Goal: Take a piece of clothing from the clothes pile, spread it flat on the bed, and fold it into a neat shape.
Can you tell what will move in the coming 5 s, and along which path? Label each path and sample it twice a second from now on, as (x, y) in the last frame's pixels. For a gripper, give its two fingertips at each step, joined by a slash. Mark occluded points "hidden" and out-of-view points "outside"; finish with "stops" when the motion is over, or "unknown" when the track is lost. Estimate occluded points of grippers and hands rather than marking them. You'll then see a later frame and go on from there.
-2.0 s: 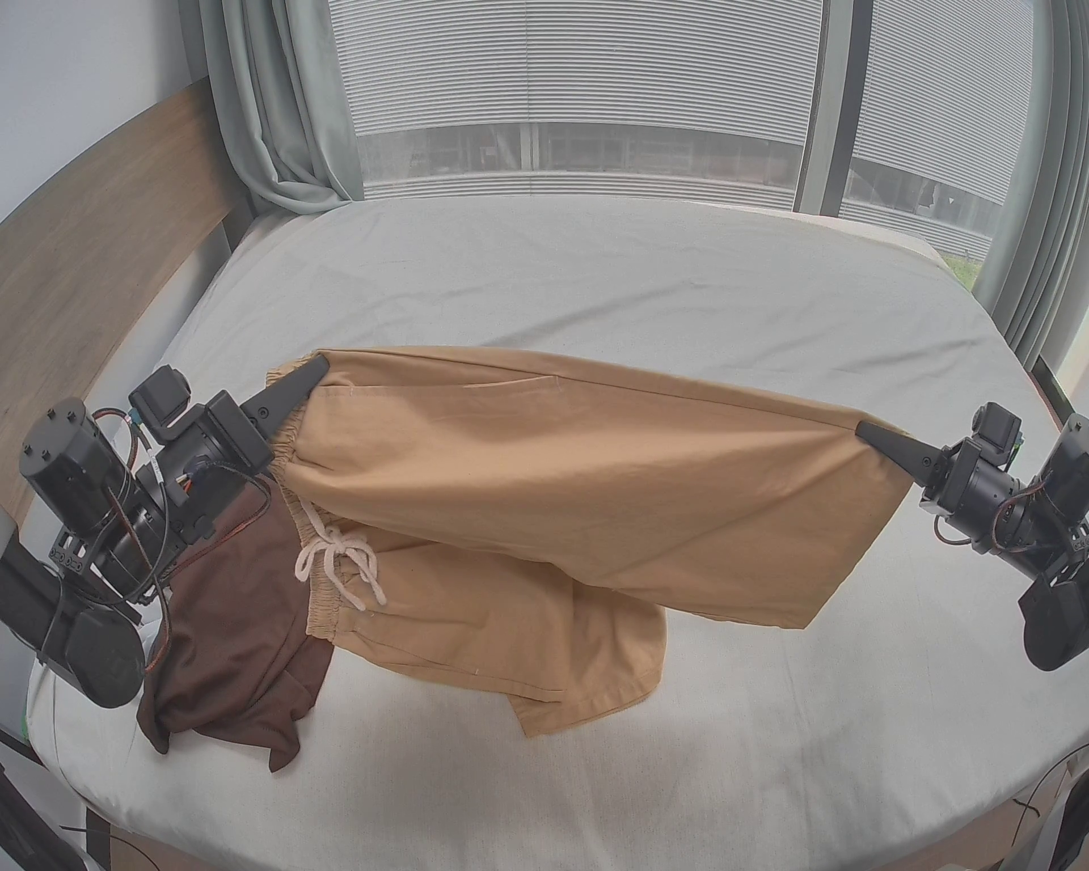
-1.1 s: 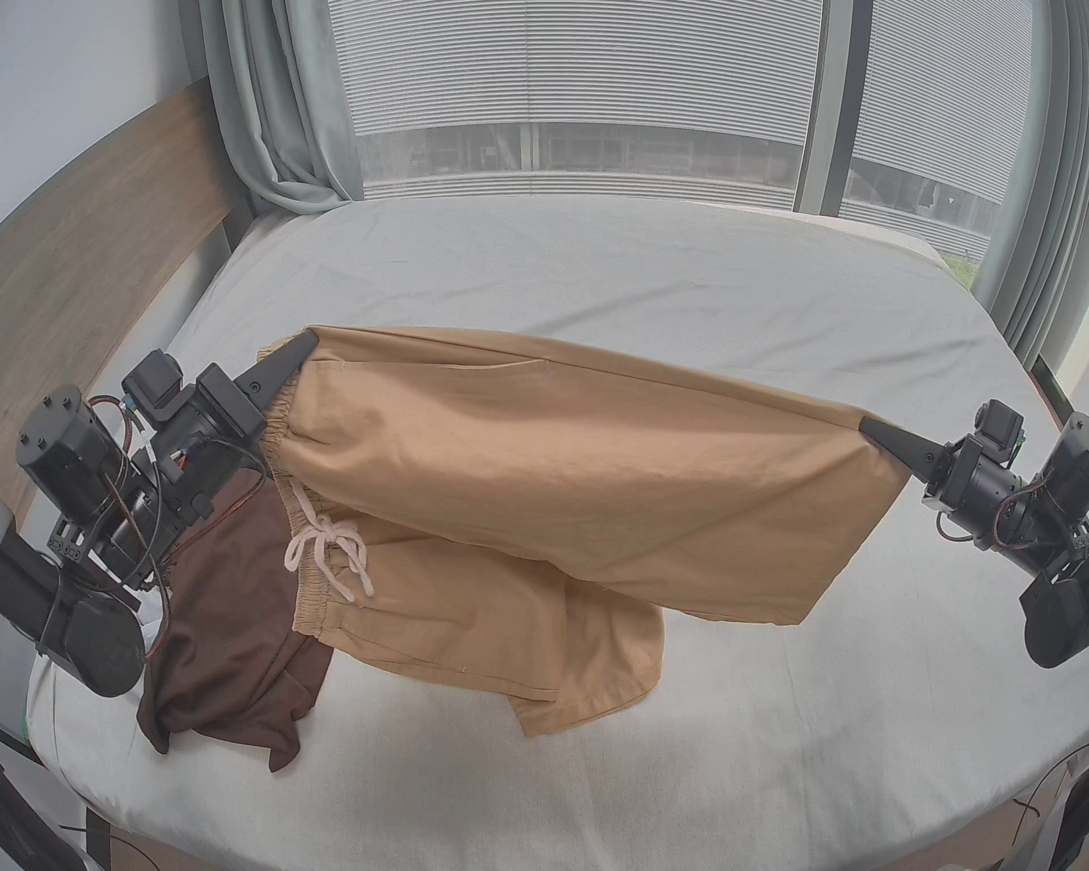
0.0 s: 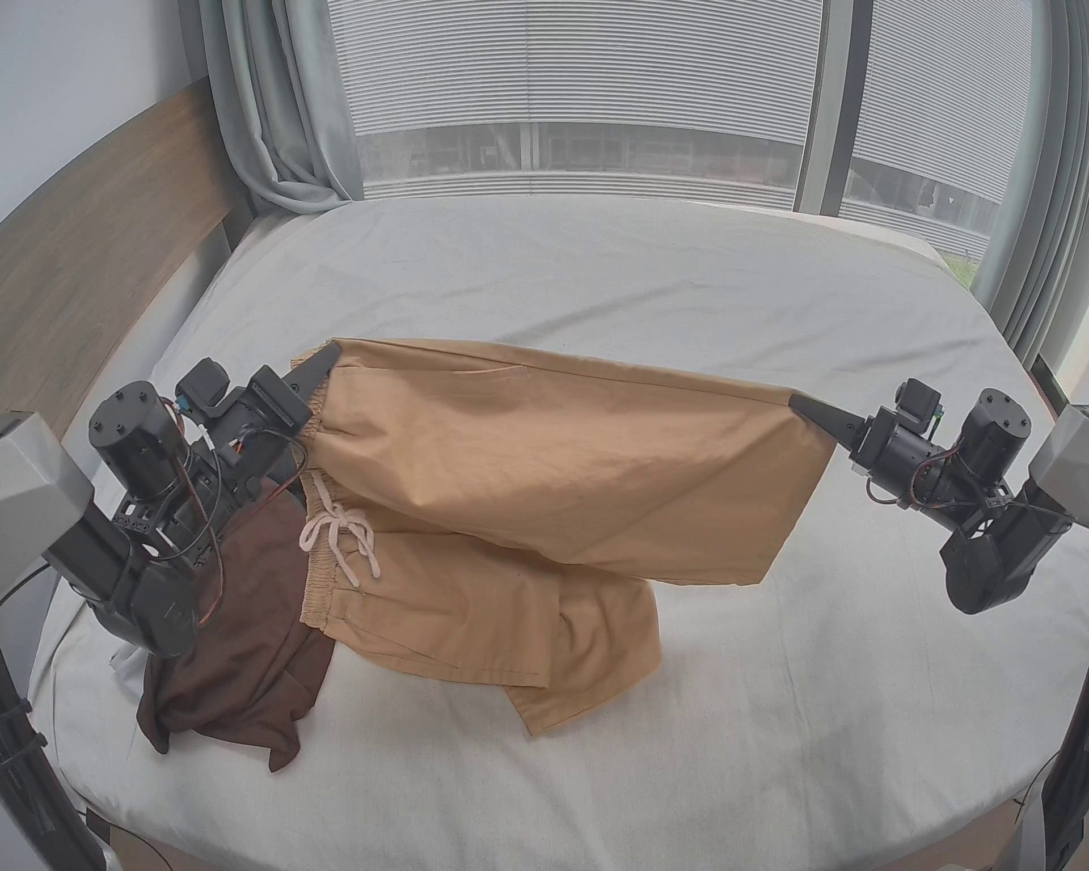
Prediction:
tan drawstring shorts: (529, 509) (533, 514) (533, 515) (533, 517) (527, 522) (521, 526) (516, 537) (512, 549) stops
robot's left gripper: (330, 350)/(332, 347) (355, 357)/(358, 355) (368, 363)/(370, 360) (374, 363)/(376, 361) (374, 362)/(375, 360) (363, 368)/(394, 331) (363, 367)/(395, 329) (335, 406)/(375, 366) (311, 442)/(358, 408) (316, 494)/(356, 471) (319, 501)/(359, 478)
robot's right gripper: (796, 397)/(796, 398) (767, 403)/(768, 404) (755, 405)/(756, 406) (754, 403)/(754, 405) (751, 402)/(751, 403) (749, 404)/(750, 405) (740, 399)/(759, 416) (725, 452)/(754, 463) (701, 518)/(734, 523) (657, 615)/(696, 613) (632, 665)/(672, 660)

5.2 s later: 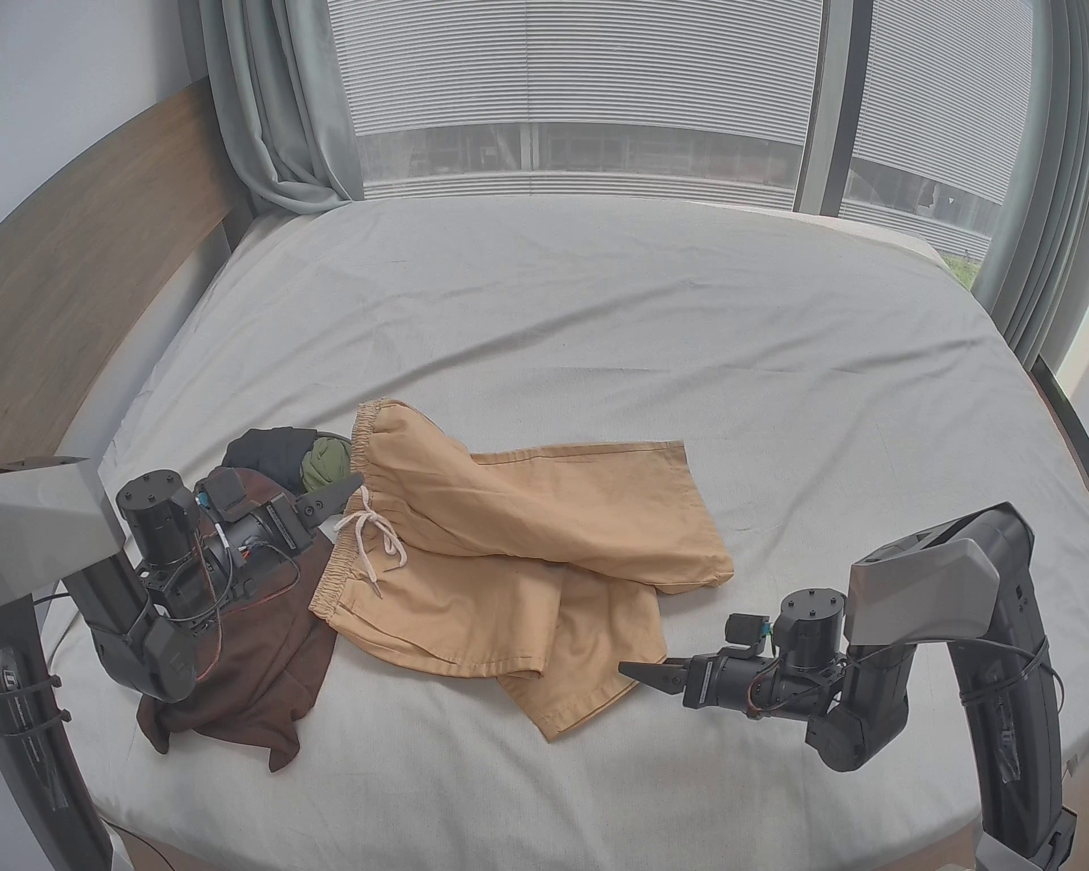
tan drawstring shorts: (511, 553) (511, 553) (511, 553) (515, 554) (522, 557) (528, 560) stops
robot's left gripper: (319, 500)/(359, 477) (320, 500)/(360, 478) (320, 501)/(360, 480) (321, 503)/(361, 481) (322, 505)/(362, 483) (323, 508)/(363, 486) (325, 514)/(366, 493) (322, 536)/(364, 519) (314, 574)/(356, 555) (317, 590)/(358, 571) (321, 598)/(360, 580)
robot's right gripper: (625, 662)/(667, 658) (606, 655)/(649, 658) (620, 605)/(660, 614) (616, 613)/(657, 623) (634, 620)/(640, 621) (701, 567)/(703, 568) (712, 566)/(713, 566) (696, 568)/(740, 577) stops

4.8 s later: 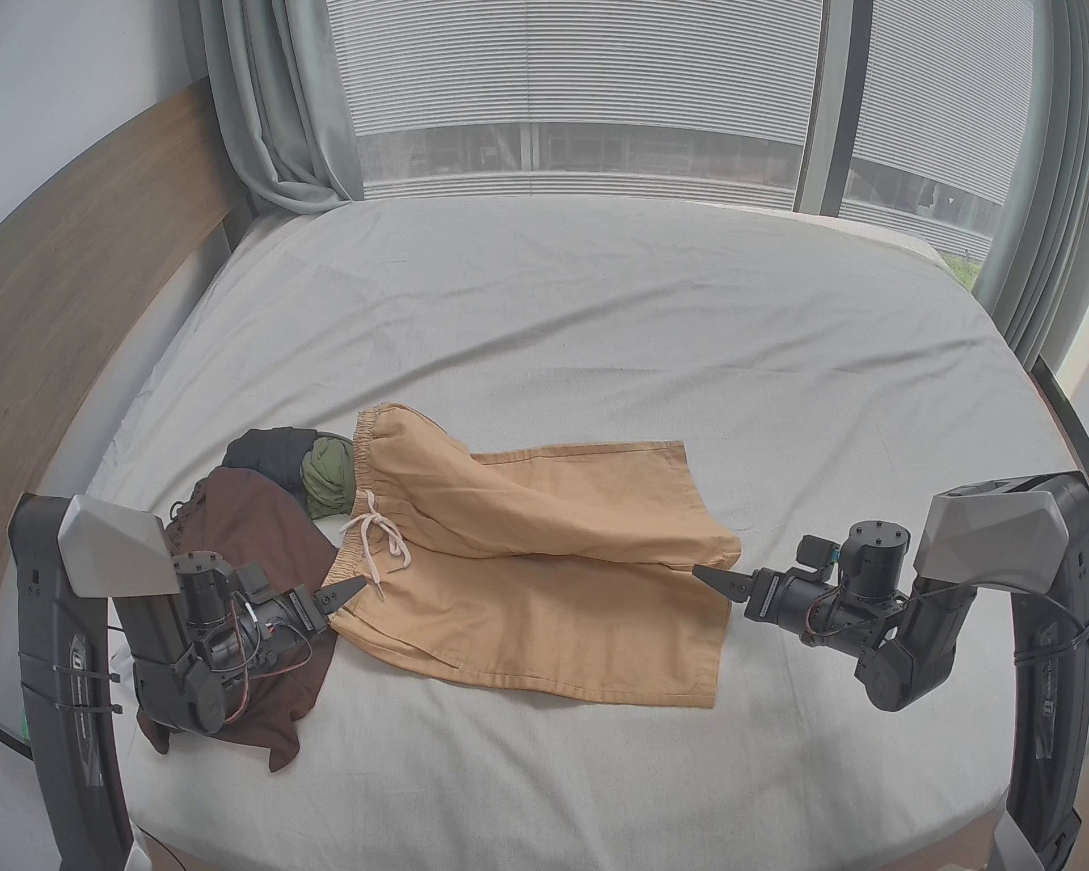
tan drawstring shorts: (531, 561) (531, 561) (531, 561) (531, 561) (531, 561) (532, 561) (538, 578) (543, 601) (544, 612) stops
robot's left gripper: (320, 599)/(361, 579) (335, 589)/(338, 587) (333, 586)/(337, 585) (336, 585)/(339, 584) (335, 585)/(338, 583) (336, 586)/(339, 584) (342, 623)/(345, 622) (333, 674)/(337, 674) (331, 690)/(335, 691) (310, 680)/(359, 684) (310, 679)/(359, 683)
robot's right gripper: (698, 565)/(742, 574) (699, 591)/(745, 596) (693, 667)/(743, 661) (666, 693)/(716, 690) (665, 690)/(710, 692) (699, 679)/(702, 679) (726, 683)/(729, 683) (743, 729)/(746, 729) (745, 749)/(748, 748) (718, 687)/(769, 685) (722, 594)/(768, 605)

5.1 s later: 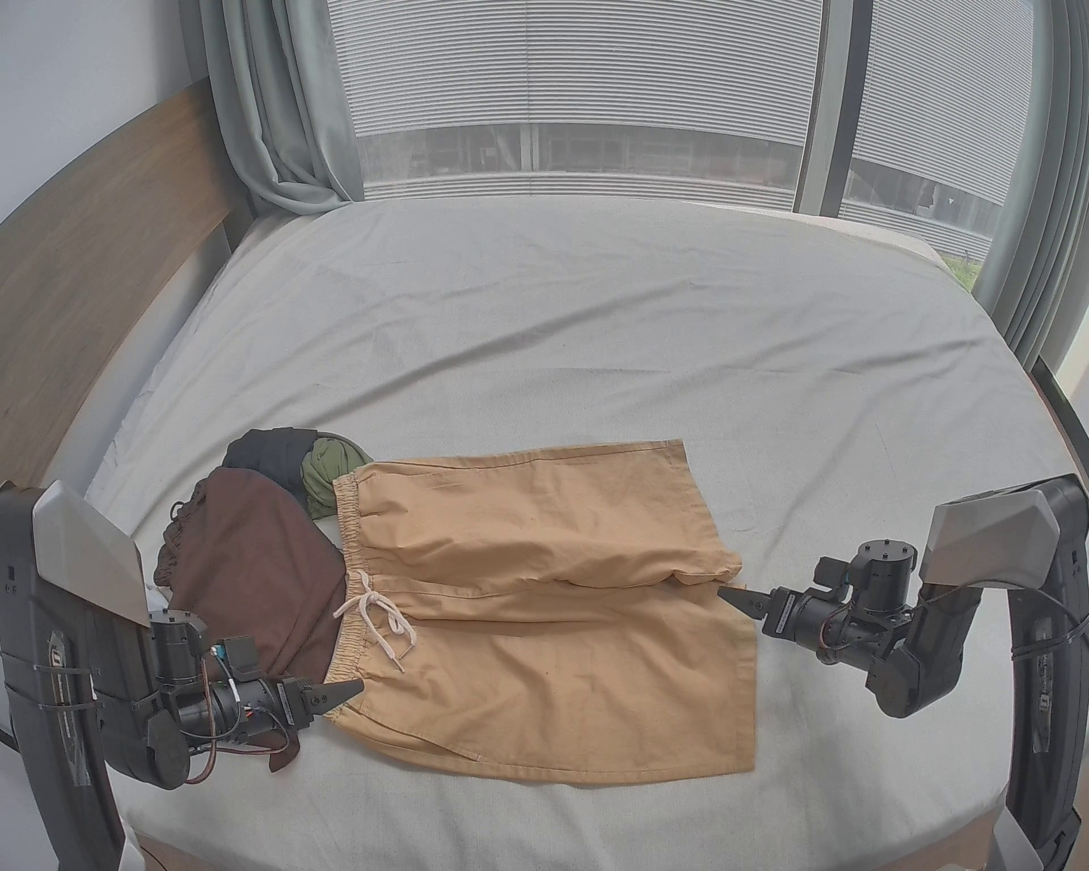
robot's left gripper: (310, 680)/(359, 683) (311, 681)/(360, 684) (311, 681)/(360, 685) (310, 680)/(359, 683) (277, 668)/(326, 671) (230, 663)/(284, 679) (221, 654)/(274, 670) (243, 670)/(294, 682) (285, 691)/(333, 691) (304, 705)/(352, 705) (313, 701)/(361, 698)
robot's right gripper: (723, 588)/(769, 599) (725, 588)/(744, 592) (743, 578)/(745, 579) (730, 575)/(755, 580) (726, 564)/(771, 573) (733, 555)/(778, 565) stops

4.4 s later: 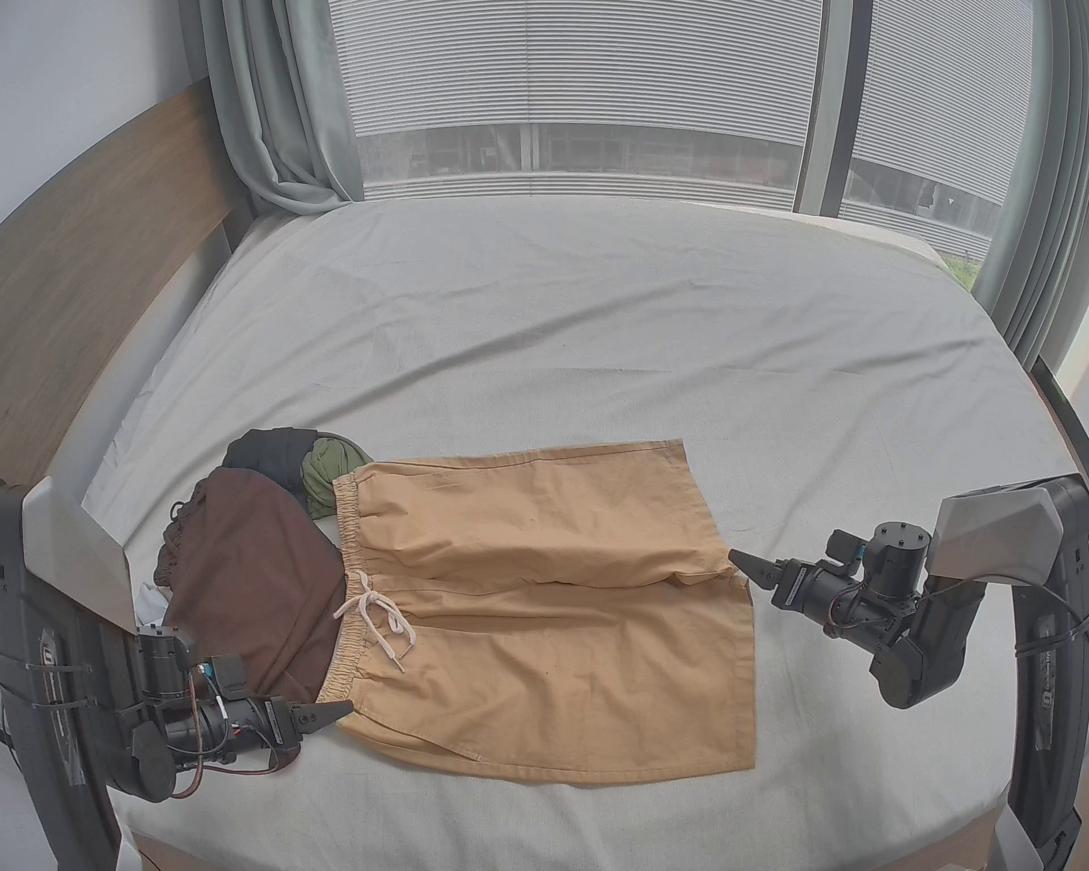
robot's left gripper: (300, 704)/(349, 704) (313, 701)/(360, 698) (330, 699)/(343, 698) (335, 699)/(338, 699) (335, 698)/(339, 698) (335, 698)/(338, 698) (334, 696)/(337, 696) (333, 693)/(337, 693) (328, 719)/(332, 719) (327, 741)/(331, 742) (327, 684)/(331, 684)
robot's right gripper: (734, 550)/(779, 560) (734, 551)/(779, 560) (733, 552)/(778, 561) (734, 570)/(779, 579) (722, 690)/(774, 684) (708, 754)/(762, 742) (731, 755)/(736, 754) (742, 758)/(745, 758) (751, 773)/(754, 772) (752, 770)/(755, 769) (747, 695)/(750, 694)

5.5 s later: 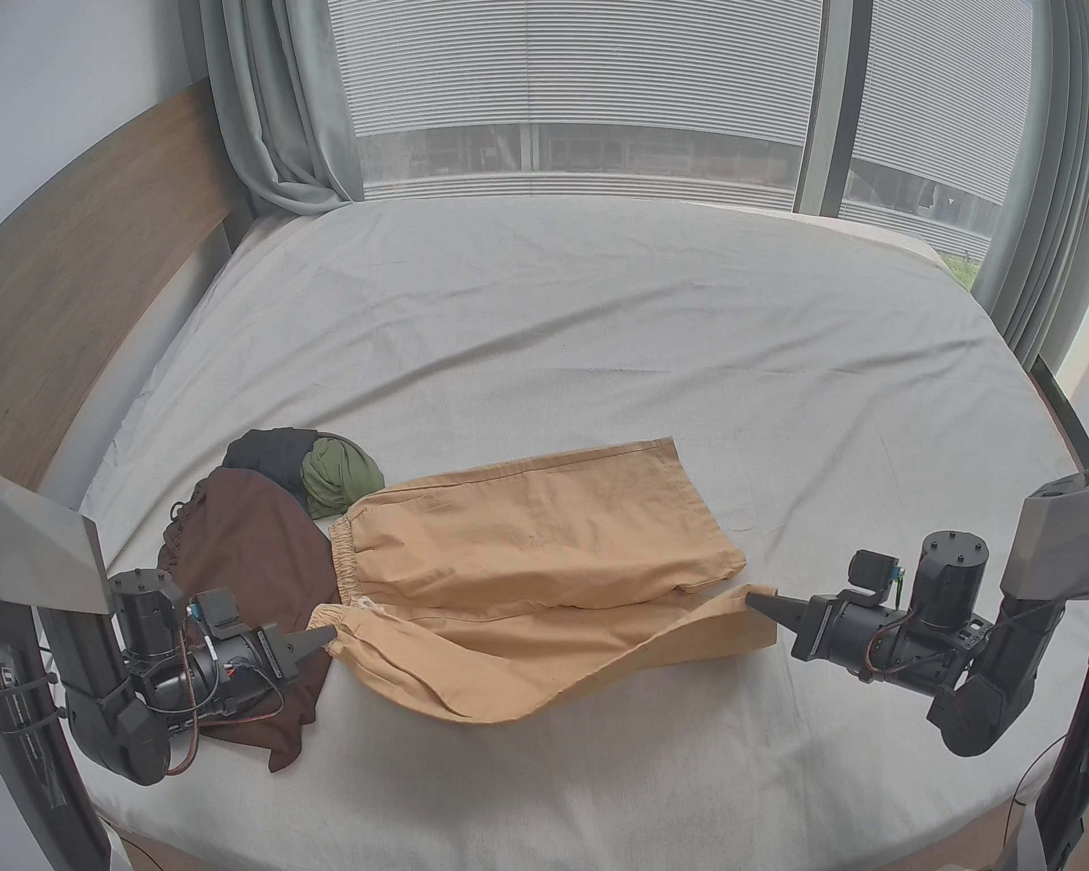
tan drawstring shorts: (538, 582) (541, 570) (544, 560) (547, 551) (548, 541) (549, 534) (548, 529) (543, 529) (537, 533) (529, 538) (528, 539)
robot's left gripper: (328, 630)/(331, 629) (325, 608)/(328, 607) (323, 591)/(327, 589) (317, 573)/(320, 571) (313, 555)/(316, 552) (309, 539)/(312, 535) (314, 523)/(317, 519) (318, 529)/(320, 525) (317, 530)/(320, 526) (297, 536)/(328, 493) (300, 519)/(334, 473)
robot's right gripper: (751, 594)/(754, 594) (748, 558)/(751, 559) (750, 504)/(752, 505) (745, 475)/(747, 476) (736, 424)/(739, 425) (722, 410)/(725, 411) (705, 404)/(708, 405) (691, 412)/(694, 414) (689, 418)/(692, 419) (666, 407)/(709, 426) (682, 446)/(731, 469)

